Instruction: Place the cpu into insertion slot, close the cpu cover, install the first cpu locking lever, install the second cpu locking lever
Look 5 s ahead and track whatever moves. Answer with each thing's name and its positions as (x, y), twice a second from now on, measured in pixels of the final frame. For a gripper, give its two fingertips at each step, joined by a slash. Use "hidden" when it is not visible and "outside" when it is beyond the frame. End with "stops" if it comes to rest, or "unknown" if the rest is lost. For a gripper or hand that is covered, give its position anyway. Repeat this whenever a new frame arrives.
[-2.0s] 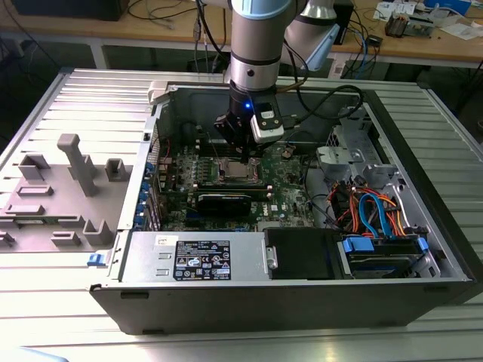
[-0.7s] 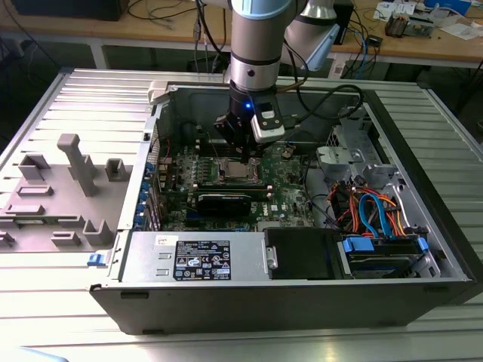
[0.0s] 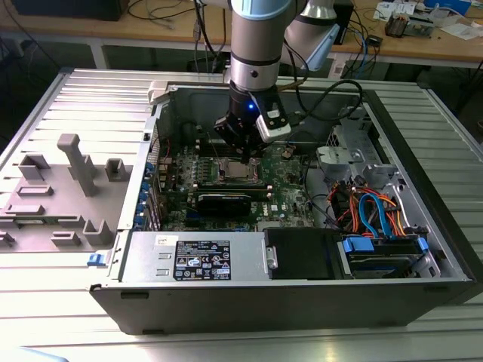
gripper: (246, 161)/(245, 161) (246, 162)/(246, 162) (244, 163)/(244, 163) (239, 164)/(239, 164) (234, 164)/(233, 164) (228, 165)/(228, 165) (227, 166)/(226, 166) stops

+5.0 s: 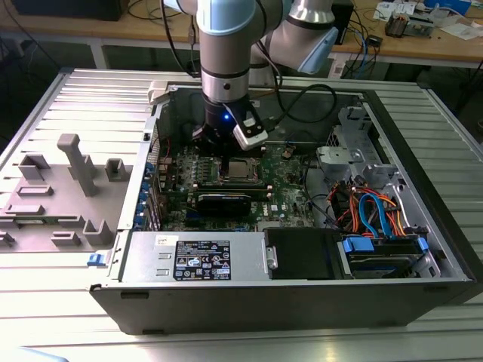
metal CPU socket cover: (223, 166) (223, 166) (223, 166) (223, 166) (223, 166) (224, 166) (228, 167) (232, 167) (236, 167) stops
gripper: (225, 168)/(225, 168) (225, 169)/(225, 170) (224, 171)/(224, 171) (224, 171)/(224, 171) (224, 171)/(224, 171) (224, 170)/(224, 170) (225, 164)/(225, 164) (238, 165)/(237, 165) stops

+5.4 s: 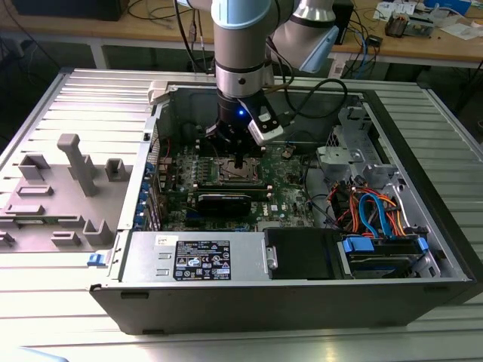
gripper: (239, 165)/(239, 165) (239, 163)/(239, 163) (240, 159)/(239, 159) (240, 159)/(239, 159) (235, 159)/(235, 159) (227, 159)/(227, 159) (225, 158)/(224, 158) (225, 155)/(224, 155) (221, 155)/(220, 155) (215, 155)/(215, 155) (215, 153)/(215, 153)

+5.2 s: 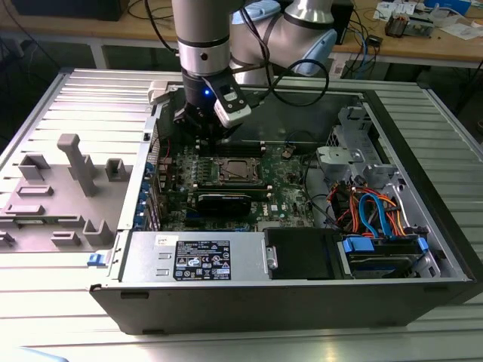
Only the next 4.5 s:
gripper: (213, 153)/(213, 153) (207, 153)/(207, 153) (207, 151)/(207, 151) (205, 151)/(205, 151) (204, 151)/(204, 151) (204, 149)/(204, 149) (204, 148)/(204, 148) (203, 147)/(203, 147) (203, 144)/(202, 144) (202, 141)/(202, 141)

